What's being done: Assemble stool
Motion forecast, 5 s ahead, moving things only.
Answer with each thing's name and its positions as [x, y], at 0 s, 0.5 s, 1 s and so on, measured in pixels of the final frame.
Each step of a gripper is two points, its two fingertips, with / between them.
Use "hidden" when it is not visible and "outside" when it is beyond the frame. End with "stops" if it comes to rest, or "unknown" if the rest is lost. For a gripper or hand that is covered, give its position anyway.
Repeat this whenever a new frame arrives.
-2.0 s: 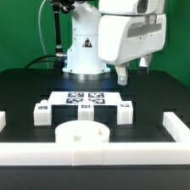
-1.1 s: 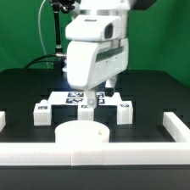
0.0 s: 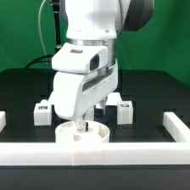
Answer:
round white stool seat: [83, 137] [83, 137] [86, 134] [86, 134] [117, 135] [135, 136] [150, 136] [149, 136] [147, 136] stops
gripper: [83, 131]/[97, 119] [83, 136]/[97, 122] [87, 132]/[93, 126] [87, 132]/[93, 126] [116, 133]/[120, 126] [139, 135]/[143, 128] [149, 134]/[153, 127] [147, 138]/[155, 125] [141, 117]/[152, 107] [125, 106]/[138, 97] [113, 106]/[137, 100]

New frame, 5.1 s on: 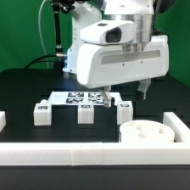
white stool leg with tags: [125, 112] [125, 112] [125, 112] [125, 112] [125, 112] [125, 112] [126, 111] [130, 102] [137, 90] [141, 89] [145, 90]
gripper: [112, 107]/[138, 101] [108, 112]/[139, 109] [109, 111]/[140, 110] [110, 108]/[141, 108] [111, 110]/[141, 109] [113, 113]/[136, 113] [118, 113]/[133, 113] [125, 97]/[140, 96] [128, 92]/[143, 90] [133, 83]/[149, 81] [134, 90]/[152, 88]

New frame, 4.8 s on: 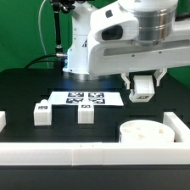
round white stool seat: [147, 136] [147, 136] [147, 136] [147, 136] [147, 136] [146, 136] [141, 136] stops
white stool leg with tags: [142, 89] [148, 90] [157, 93] [160, 101] [161, 108] [164, 110] [159, 115] stops
gripper: [133, 88]/[150, 86] [141, 84]/[160, 82] [145, 89]/[164, 87] [148, 92]/[168, 90] [150, 103]/[169, 101] [154, 105]/[173, 103] [148, 109]/[166, 107] [147, 110]/[166, 108] [136, 99]/[173, 96] [135, 95]/[173, 91] [131, 99]/[167, 96]

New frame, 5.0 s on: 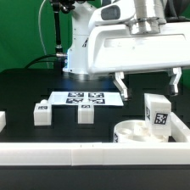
round white stool seat: [141, 136] [141, 136] [141, 136] [141, 136] [141, 136] [141, 136] [141, 136] [141, 136] [140, 136] [141, 135] [150, 135]
white stool leg with tags: [158, 116] [158, 116] [158, 116] [158, 116] [158, 116] [158, 116] [157, 115] [156, 115] [154, 116] [155, 115] [161, 115]
gripper: [131, 99]/[167, 96] [137, 100]/[172, 93] [142, 101]/[176, 94] [148, 105]/[169, 94] [150, 107]/[160, 95] [165, 110]/[157, 98] [166, 110]/[154, 100] [162, 108]/[156, 102] [153, 109]/[159, 103] [150, 108]/[163, 103] [153, 107]/[172, 104]

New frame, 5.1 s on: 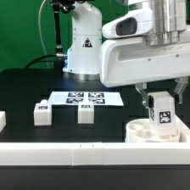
white stool leg with tags: [162, 115] [168, 116] [171, 117] [173, 117] [174, 118] stops
gripper: [153, 107]/[173, 105] [158, 106]/[179, 106] [164, 105]/[180, 108] [165, 105]/[179, 108] [160, 97]/outside [156, 98]/outside [164, 95]/outside [167, 97]/outside [178, 103]/outside [182, 106]/[179, 97] [187, 110]/[170, 100]

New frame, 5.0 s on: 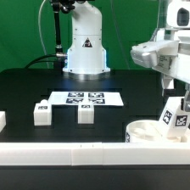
white stool leg with tags: [174, 118] [174, 118] [173, 118] [171, 119] [171, 120] [171, 121] [171, 121] [169, 120] [169, 120] [168, 120] [167, 120]
gripper: [187, 110]/[170, 100] [180, 109]/[170, 104] [178, 109]/[171, 104] [167, 110]/[168, 104] [164, 110]/[173, 106] [161, 109]/[177, 107] [160, 108]/[181, 107] [163, 107]/[183, 109] [167, 106]/[182, 109] [171, 105]/[180, 109] [169, 102]/[183, 107]

